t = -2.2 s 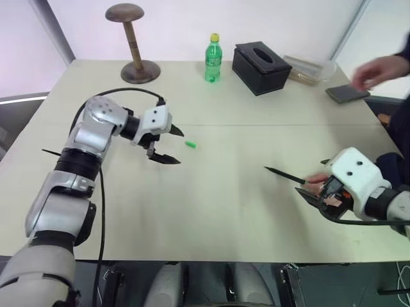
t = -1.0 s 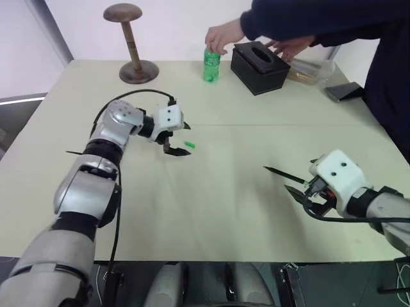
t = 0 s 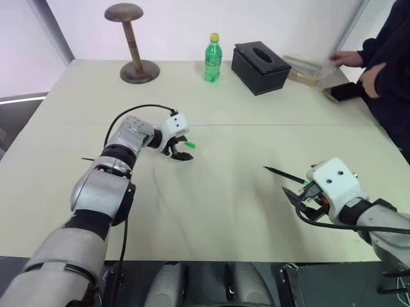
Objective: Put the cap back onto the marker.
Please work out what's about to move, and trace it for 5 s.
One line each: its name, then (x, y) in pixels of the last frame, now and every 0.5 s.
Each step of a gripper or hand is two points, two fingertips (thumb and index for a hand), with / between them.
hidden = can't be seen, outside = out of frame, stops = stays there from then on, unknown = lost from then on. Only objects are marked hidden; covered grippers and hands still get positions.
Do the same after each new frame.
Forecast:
green marker cap: (190, 145) (193, 148) (196, 152) (198, 155) (196, 156) (193, 156) (192, 156) (196, 155) (204, 155) (212, 154) (215, 154)
black marker: (290, 177) (290, 177) (290, 177) (290, 177) (290, 177) (290, 177) (289, 176) (288, 174) (279, 169) (266, 164) (257, 164)
left gripper: (193, 158)/(188, 140) (193, 155)/(190, 145) (194, 155)/(192, 150) (195, 156)/(194, 153) (192, 157)/(192, 153) (189, 157)/(189, 153) (187, 157)/(188, 153) (191, 157)/(192, 153) (199, 157)/(200, 153) (207, 156)/(208, 152) (210, 155)/(211, 151)
right gripper: (282, 187)/(311, 166) (283, 186)/(312, 166) (285, 186)/(315, 166) (283, 186)/(311, 166) (288, 178)/(311, 161) (284, 181)/(304, 165) (284, 181)/(295, 170) (286, 177)/(289, 173) (278, 172)/(282, 167) (265, 167)/(269, 162) (256, 167)/(259, 162)
hand on the left: (335, 65)/(330, 58) (336, 65)/(331, 58) (336, 66)/(331, 58) (336, 65)/(331, 58) (335, 65)/(331, 58) (348, 70)/(339, 68) (358, 82)/(344, 79) (358, 96)/(340, 83) (359, 98)/(337, 84) stops
hand on the right: (364, 78)/(372, 96) (371, 98)/(376, 114) (374, 108)/(376, 122) (375, 113)/(374, 126) (373, 113)/(375, 125) outside outside outside outside outside outside

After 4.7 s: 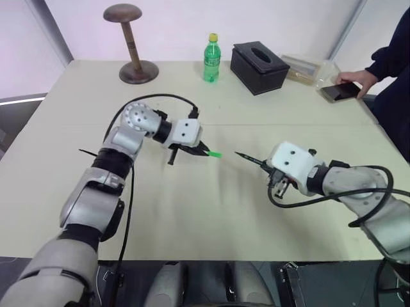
green marker cap: (215, 154) (216, 154) (217, 155) (218, 154) (218, 154) (218, 153) (219, 154) (220, 155) (219, 157) (218, 159) (220, 160)
black marker: (261, 163) (255, 164) (252, 164) (250, 165) (250, 165) (251, 166) (251, 166) (248, 165) stops
right gripper: (260, 166)/(263, 161) (254, 167)/(258, 162) (252, 167)/(255, 163) (250, 168)/(254, 163) (250, 168)/(254, 163) (251, 168)/(254, 164) (251, 168)/(254, 164) (248, 168)/(251, 163) (247, 169)/(250, 164) stops

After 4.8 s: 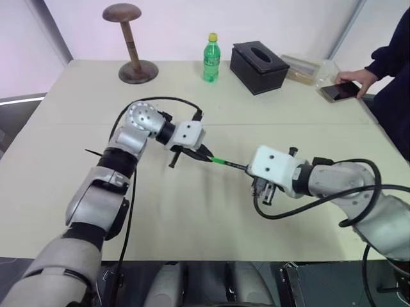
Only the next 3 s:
green marker cap: (218, 161) (224, 160) (231, 159) (249, 156) (290, 152) (305, 155) (303, 158)
black marker: (243, 168) (249, 167) (255, 167) (270, 166) (301, 166) (312, 170) (310, 174)
left gripper: (213, 161)/(214, 157) (208, 166)/(212, 154) (202, 171)/(210, 151) (201, 168)/(208, 143) (207, 167)/(210, 142) (211, 168)/(212, 143) (219, 173)/(222, 148)
right gripper: (244, 171)/(247, 166) (250, 171)/(253, 165) (256, 170)/(259, 165) (272, 170)/(275, 165) (300, 168)/(304, 165) (309, 171)/(314, 169) (298, 178)/(318, 166)

